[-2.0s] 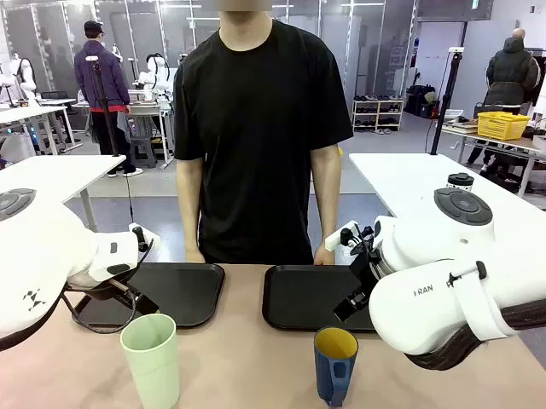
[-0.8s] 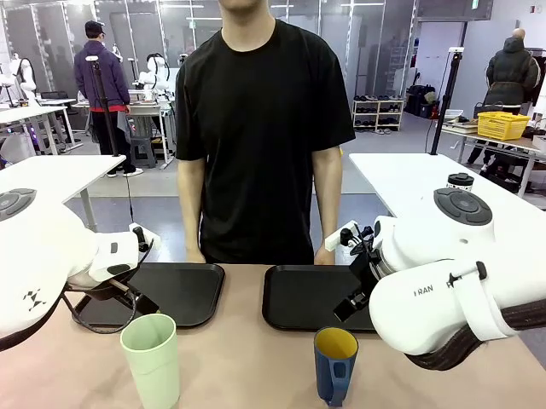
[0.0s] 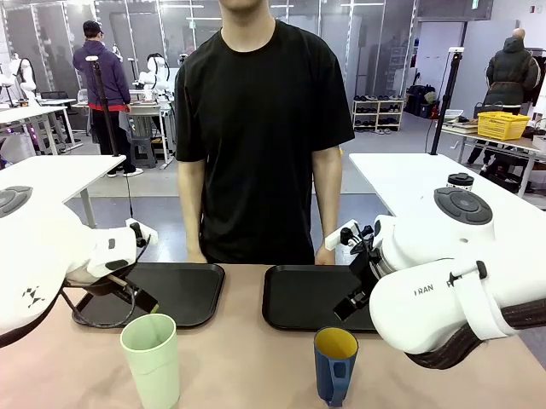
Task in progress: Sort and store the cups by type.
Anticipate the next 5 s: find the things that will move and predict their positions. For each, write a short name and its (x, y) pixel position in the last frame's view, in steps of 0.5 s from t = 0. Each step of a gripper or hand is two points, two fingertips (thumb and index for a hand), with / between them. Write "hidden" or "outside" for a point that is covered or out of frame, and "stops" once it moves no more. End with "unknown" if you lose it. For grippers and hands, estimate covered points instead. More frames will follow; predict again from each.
hand on the left: (206, 268)/(199, 280) (206, 268)/(200, 280) (206, 268)/(200, 280) (206, 268)/(199, 280) (204, 268)/(197, 280) (203, 268)/(196, 280) (203, 268)/(196, 280) (205, 264)/(198, 278) (205, 254)/(193, 272) (196, 239)/(176, 268) (193, 231)/(167, 265)
hand on the right: (316, 269)/(323, 281) (317, 269)/(324, 281) (316, 269)/(323, 281) (314, 269)/(322, 281) (313, 269)/(321, 281) (313, 269)/(321, 281) (312, 269)/(320, 281) (312, 269)/(320, 281) (309, 267)/(317, 279) (302, 263)/(309, 272) (298, 261)/(305, 270)
robot's left gripper: (154, 311)/(126, 293) (143, 272)/(111, 259) (119, 258)/(81, 245) (116, 262)/(78, 249) (110, 268)/(75, 257) (82, 273)/(51, 263) (88, 272)/(60, 261) stops
robot's right gripper: (368, 293)/(340, 314) (389, 246)/(357, 266) (416, 232)/(372, 251) (413, 234)/(368, 253) (429, 244)/(386, 256) (440, 263)/(402, 269) stops

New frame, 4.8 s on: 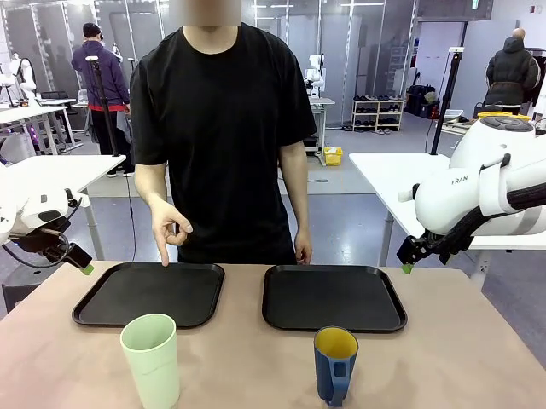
hand on the left: (191, 230)/(165, 265) (195, 232)/(168, 266) (202, 235)/(172, 268) (209, 234)/(179, 265) (210, 233)/(181, 265) stops
hand on the right: (298, 260)/(304, 268) (299, 262)/(306, 272) (315, 268)/(322, 279) (319, 268)/(326, 281) stops
robot's left gripper: (89, 272)/(61, 261) (89, 272)/(61, 261) (82, 278)/(64, 257) (62, 315)/(74, 282) (58, 322)/(76, 288) (60, 323)/(77, 289) (69, 352)/(89, 316) (96, 362)/(116, 324) (112, 388)/(134, 348) (122, 382)/(144, 343) (122, 386)/(145, 347)

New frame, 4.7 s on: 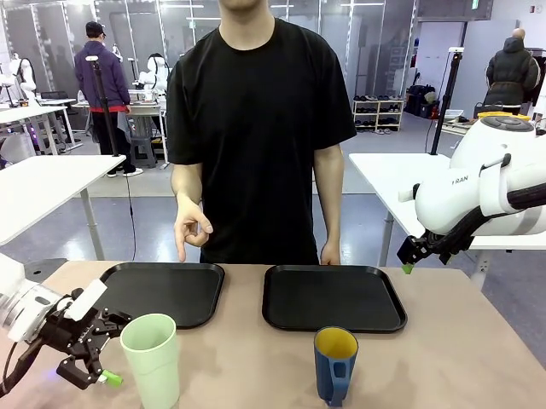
hand on the left: (212, 231)/(183, 262) (212, 231)/(183, 262) (212, 232)/(183, 262) (212, 232)/(181, 262) (212, 232)/(182, 262) (213, 232)/(183, 262) (213, 233)/(184, 263) (213, 233)/(184, 263) (213, 234)/(184, 263) (212, 233)/(183, 263) (208, 226)/(187, 251)
robot's left gripper: (122, 382)/(144, 344) (116, 390)/(142, 350) (102, 382)/(134, 343) (107, 376)/(140, 339) (119, 374)/(151, 338) (117, 374)/(149, 338) (121, 376)/(156, 341) (131, 378)/(166, 344) (138, 385)/(176, 350) (144, 397)/(183, 363) (156, 392)/(180, 372)

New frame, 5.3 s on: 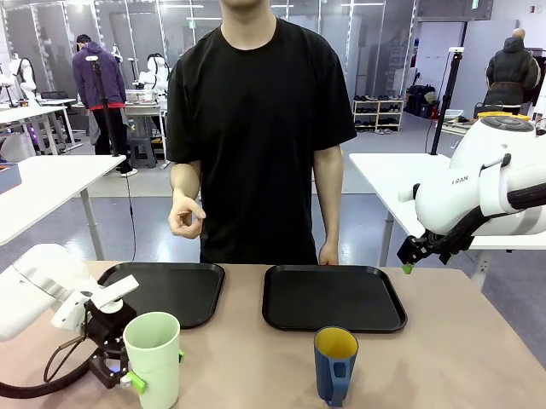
light green cup: (154, 360) (146, 318) (140, 294) (140, 294) (140, 294) (138, 291) (137, 288) (137, 273) (142, 251) (144, 249) (141, 259)
hand on the left: (204, 216)/(195, 234) (203, 247)/(197, 261) (202, 266)/(198, 278) (202, 267)/(196, 279) (196, 242)/(186, 250) (193, 229)/(180, 244) (191, 220)/(175, 245) (193, 214)/(176, 245) (201, 214)/(183, 245) (205, 214)/(186, 245) (206, 215)/(187, 245)
hand on the right: (319, 268)/(326, 281) (315, 269)/(323, 282) (313, 270)/(320, 283) (312, 269)/(319, 282) (310, 268)/(318, 281) (304, 266)/(311, 277) (296, 265)/(303, 274) (296, 264)/(303, 273) (305, 266)/(312, 277) (309, 267)/(316, 279) (310, 267)/(317, 279)
robot's left gripper: (147, 390)/(181, 361) (149, 336)/(175, 305) (143, 320)/(166, 289) (144, 321)/(167, 290) (144, 321)/(167, 290) (144, 321)/(167, 290) (144, 321)/(167, 290) (139, 294)/(158, 268) (148, 265)/(162, 248) (148, 264)/(162, 247) (146, 276)/(159, 259)

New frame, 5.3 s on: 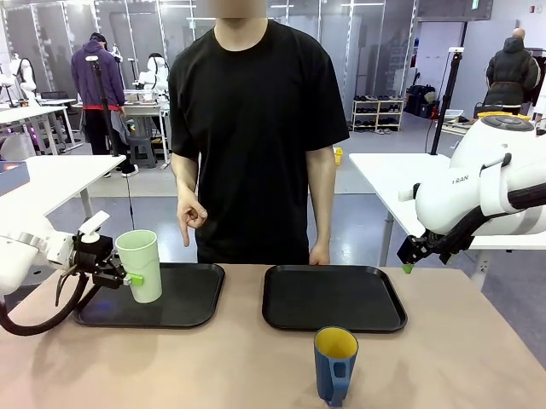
light green cup: (141, 265) (140, 272) (141, 276) stops
hand on the left: (206, 216)/(187, 246) (205, 215)/(186, 245) (205, 215)/(186, 245) (205, 218)/(190, 242) (203, 240)/(195, 253) (200, 265)/(194, 277) (201, 266)/(195, 278) (201, 267)/(195, 279) (201, 267)/(195, 279) (199, 266)/(192, 279) (194, 265)/(187, 278)
hand on the right: (311, 267)/(317, 279) (311, 267)/(317, 279) (311, 267)/(317, 279) (311, 267)/(317, 279) (311, 267)/(317, 279) (311, 267)/(317, 279) (311, 267)/(317, 279) (310, 266)/(317, 278) (308, 265)/(315, 277) (296, 248)/(311, 269) (286, 228)/(310, 261)
robot's left gripper: (145, 283)/(159, 264) (145, 289)/(159, 271) (145, 294)/(159, 276) (142, 298)/(159, 277) (136, 300)/(153, 278) (116, 303)/(133, 281) (75, 291)/(90, 269) (64, 289)/(71, 265) stops

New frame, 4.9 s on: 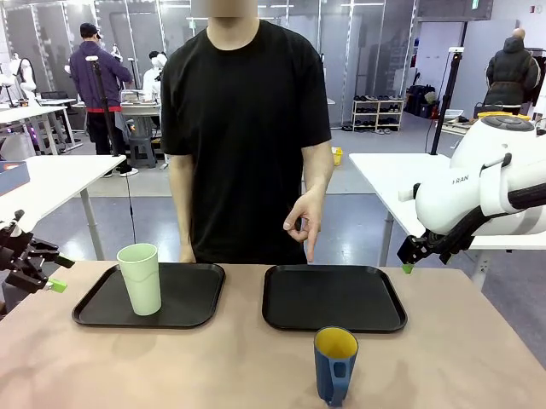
hand on the left: (195, 265)/(189, 278) (188, 264)/(180, 277) (189, 266)/(183, 279) (200, 268)/(195, 280) (203, 267)/(197, 280) (205, 266)/(199, 279) stops
hand on the right: (286, 228)/(310, 261) (287, 230)/(311, 261) (288, 235)/(311, 267) (288, 240)/(308, 274) (290, 240)/(309, 275) (292, 238)/(311, 272) stops
robot's right gripper: (442, 263)/(406, 270) (442, 263)/(406, 270) (441, 262)/(406, 270) (405, 267)/(393, 293) (417, 287)/(430, 322) (418, 287)/(431, 322) (395, 306)/(409, 343) (384, 295)/(395, 333) (382, 307)/(393, 345) (384, 318)/(395, 356) (373, 323)/(386, 361)

